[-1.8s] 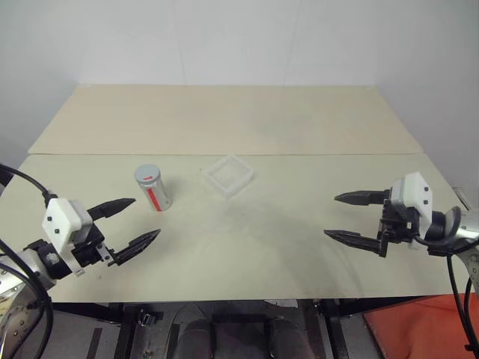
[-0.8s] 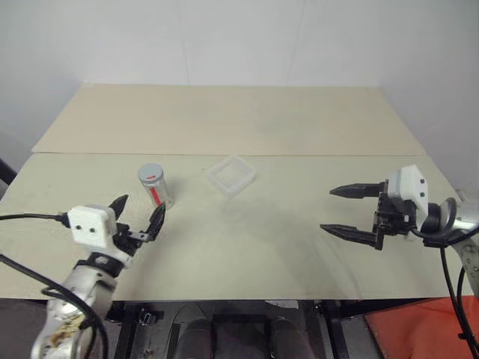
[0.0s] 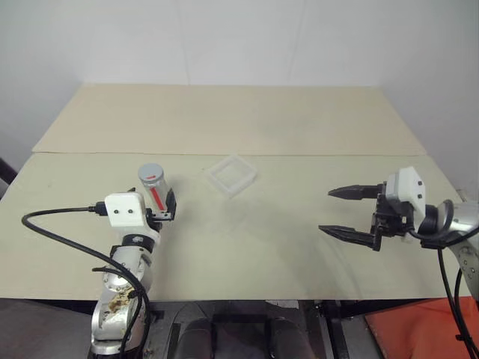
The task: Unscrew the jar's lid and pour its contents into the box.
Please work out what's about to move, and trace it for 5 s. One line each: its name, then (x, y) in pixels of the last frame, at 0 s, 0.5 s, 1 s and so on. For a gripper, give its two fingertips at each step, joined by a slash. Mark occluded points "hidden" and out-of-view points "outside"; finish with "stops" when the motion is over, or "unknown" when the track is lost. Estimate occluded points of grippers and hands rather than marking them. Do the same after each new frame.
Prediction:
silver jar with red stripe: (155, 188) (158, 188) (159, 187) (162, 186) (171, 186) (185, 187) (228, 202) (242, 205) (243, 210) (240, 217) (235, 217)
gray lid with red mark: (149, 174) (152, 173) (153, 173) (157, 172) (167, 171) (180, 171) (225, 186) (240, 189) (242, 195) (240, 202) (234, 201)
left gripper: (135, 187)/(171, 188) (140, 184)/(175, 184) (144, 179)/(178, 178) (150, 173)/(177, 173) (165, 171)/(185, 175) (187, 170)/(201, 182) (236, 187)/(244, 208) (251, 190)/(256, 213) (254, 198)/(257, 221) (253, 207)/(254, 230) (248, 207)/(247, 230)
right gripper: (328, 193)/(318, 227) (327, 194)/(318, 227) (326, 195)/(316, 228) (325, 196)/(315, 230) (317, 191)/(306, 225) (303, 181)/(292, 215) (254, 165)/(242, 201) (239, 165)/(228, 200) (232, 177)/(229, 211) (223, 188)/(233, 222) (220, 182)/(235, 220)

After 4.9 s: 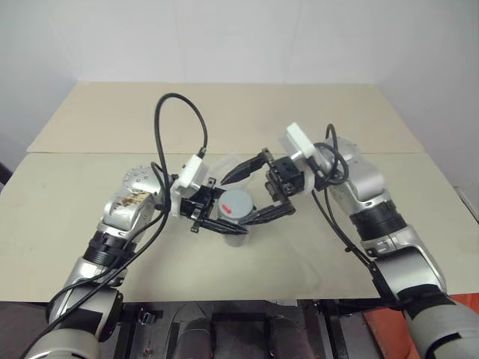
silver jar with red stripe: (236, 219) (231, 209) (226, 200) (220, 195) (217, 198) (223, 199) (228, 198) (223, 198) (219, 200) (222, 197) (223, 196)
gray lid with red mark: (235, 203) (229, 193) (224, 183) (218, 179) (215, 182) (221, 182) (226, 181) (222, 181) (217, 183) (220, 180) (221, 178)
left gripper: (249, 209)/(249, 232) (241, 198)/(242, 221) (233, 187)/(236, 209) (227, 182)/(231, 204) (227, 184)/(232, 206) (233, 185)/(237, 206) (237, 184)/(241, 206) (233, 184)/(237, 206) (229, 185)/(234, 207) (232, 183)/(236, 205) (232, 182)/(236, 203)
right gripper: (220, 184)/(238, 223) (219, 173)/(224, 210) (217, 163)/(209, 196) (232, 153)/(216, 184) (252, 152)/(238, 182) (236, 157)/(224, 191) (217, 155)/(204, 190) (234, 153)/(220, 185) (259, 149)/(243, 179) (236, 150)/(220, 185) (219, 154)/(205, 189)

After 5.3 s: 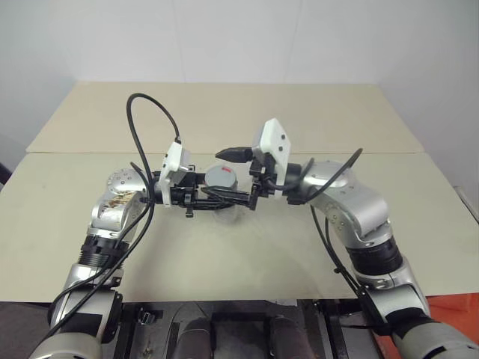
silver jar with red stripe: (223, 195) (218, 194) (216, 196) (219, 196) (220, 197) (220, 197) (219, 197) (213, 203) (202, 196) (180, 176) (185, 146)
gray lid with red mark: (221, 178) (216, 177) (214, 178) (217, 179) (219, 179) (219, 179) (218, 180) (243, 189) (276, 200) stops
left gripper: (232, 182)/(236, 203) (228, 179)/(232, 200) (227, 181)/(231, 203) (228, 182)/(232, 205) (228, 183)/(232, 206) (228, 183)/(232, 206) (228, 183)/(234, 206) (223, 187)/(228, 210) (212, 182)/(218, 203) (189, 162)/(198, 181) (192, 140)/(198, 140)
right gripper: (215, 156)/(201, 189) (230, 156)/(216, 190) (253, 147)/(236, 177) (234, 155)/(220, 188) (222, 162)/(208, 194) (219, 162)/(206, 194) (216, 166)/(206, 191) (237, 139)/(225, 156) (272, 150)/(261, 163) (287, 172)/(276, 187) (290, 171)/(277, 193)

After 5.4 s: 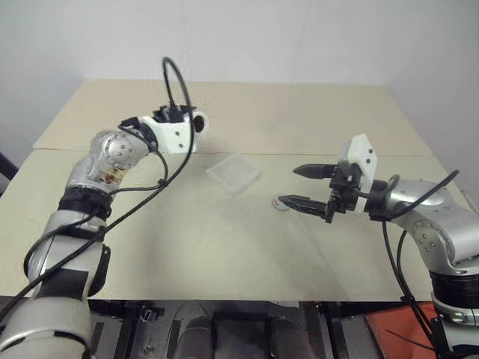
silver jar with red stripe: (188, 122) (217, 135) (220, 136) (195, 138) (178, 140) (197, 108) (218, 131) (210, 136) (195, 147) (194, 166) (193, 178)
left gripper: (195, 122)/(197, 108) (225, 149)/(234, 138) (231, 151)/(238, 140) (192, 131)/(210, 134) (173, 131)/(192, 131) (205, 114)/(210, 98) (226, 144)/(233, 132) (218, 148)/(226, 135) (194, 143)/(210, 141) (187, 153)/(207, 159) (184, 164)/(211, 175)
right gripper: (293, 171)/(278, 197) (293, 169)/(276, 195) (294, 165)/(277, 191) (295, 164)/(278, 189) (293, 162)/(276, 188) stops

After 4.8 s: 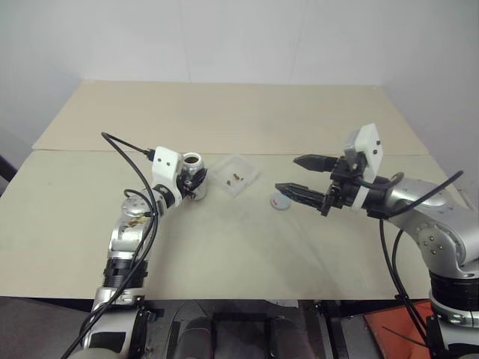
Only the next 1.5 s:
left gripper: (188, 162)/(207, 168) (179, 172)/(209, 187) (177, 186)/(204, 204) (179, 191)/(205, 212)
right gripper: (293, 161)/(275, 185) (293, 163)/(275, 188) (293, 174)/(276, 199) (293, 184)/(277, 211)

